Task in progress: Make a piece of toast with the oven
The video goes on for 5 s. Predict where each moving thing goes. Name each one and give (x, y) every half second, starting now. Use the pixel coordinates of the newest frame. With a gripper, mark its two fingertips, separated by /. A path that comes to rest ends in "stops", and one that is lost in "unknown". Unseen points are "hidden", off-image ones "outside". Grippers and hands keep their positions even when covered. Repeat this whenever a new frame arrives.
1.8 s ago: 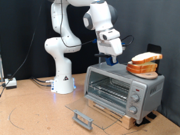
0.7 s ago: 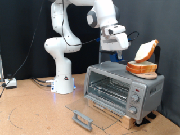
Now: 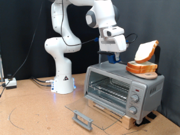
slice of white bread: (147, 52) (147, 52) (147, 52) (147, 52) (147, 51) (148, 50) (149, 49) (150, 49) (150, 49) (150, 47) (138, 53)
fork with blue grip block: (115, 58) (116, 58) (118, 57) (118, 58) (119, 59) (121, 59) (122, 59) (125, 59) (128, 59) (131, 59) (132, 59)
gripper: (116, 60)/(112, 59) (117, 60)/(113, 60) (119, 60)/(115, 59) (119, 60)/(115, 59) (120, 62)/(116, 61) (120, 62)/(117, 60) (122, 61)/(119, 60) (126, 61)/(122, 59) (128, 61)/(124, 59) (132, 61)/(128, 59) (133, 61)/(129, 59)

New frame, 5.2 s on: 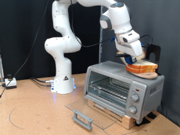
slice of white bread: (132, 57) (124, 62) (122, 63) stops
fork with blue grip block: (132, 59) (131, 60) (128, 59) (114, 59) (98, 61) (91, 61) (95, 61) (98, 62) (100, 62) (102, 62) (104, 62)
gripper: (132, 61)/(129, 59) (132, 62)/(128, 61) (130, 61)/(126, 59) (113, 62)/(109, 60) (97, 63)/(93, 61) (91, 64)/(87, 62) (97, 63)/(92, 61) (100, 64)/(95, 62) (102, 64)/(98, 63) (105, 65)/(100, 63) (106, 65)/(101, 63)

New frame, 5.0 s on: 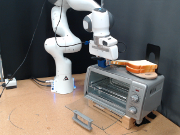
slice of white bread: (122, 63) (123, 63) (123, 63) (123, 63) (124, 63) (125, 63) (127, 61) (130, 58) (128, 53) (122, 53) (111, 58)
fork with blue grip block: (104, 62) (105, 62) (106, 62) (107, 63) (107, 63) (109, 63) (112, 62) (115, 61) (112, 58) (106, 58) (94, 61)
gripper: (106, 65)/(101, 63) (107, 65)/(102, 63) (108, 65)/(103, 63) (108, 65)/(104, 63) (109, 65)/(104, 63) (110, 65)/(106, 63) (113, 64)/(109, 62) (117, 63)/(113, 61) (113, 59)/(109, 58) (107, 59)/(103, 58) (92, 63)/(90, 62)

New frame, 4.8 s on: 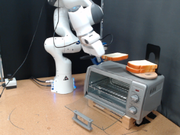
slice of white bread: (115, 57) (107, 60) (98, 62) (90, 67) (87, 72) (88, 82) (98, 86) (108, 84) (115, 83) (113, 85) (110, 86)
fork with blue grip block: (98, 60) (89, 62) (80, 64) (70, 69) (67, 74) (69, 83) (80, 86) (92, 85) (100, 83) (96, 85) (86, 82)
gripper: (98, 62)/(95, 60) (88, 64)/(86, 63) (80, 66)/(77, 64) (70, 71)/(68, 70) (66, 75)/(64, 73) (69, 86)/(65, 84) (82, 89)/(77, 87) (95, 88)/(89, 86) (103, 85)/(98, 84) (99, 87)/(93, 86) (88, 84)/(83, 83)

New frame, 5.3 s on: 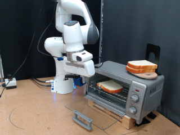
fork with blue grip block: (80, 80) (80, 75) (79, 66) (83, 61) (91, 59) (101, 58) (106, 59) (110, 60) (113, 61) stops
gripper: (82, 83)/(77, 81) (79, 81)/(75, 80) (81, 68)/(77, 68) (81, 62)/(77, 62) (95, 59)/(90, 59) (103, 59)/(98, 59) (110, 60)/(105, 60) (116, 63)/(111, 62) (120, 62)/(110, 61) (120, 51)/(110, 52) (117, 52)/(107, 54)

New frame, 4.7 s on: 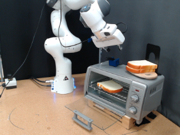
gripper: (120, 50)/(109, 51) (113, 55)/(103, 56) (101, 61)/(92, 61) (90, 64)/(82, 65) (90, 63)/(79, 66) (87, 65)/(74, 70) (86, 65)/(77, 66) (83, 69)/(80, 66) (79, 72)/(83, 64) (80, 72)/(84, 60) (77, 75)/(82, 61)

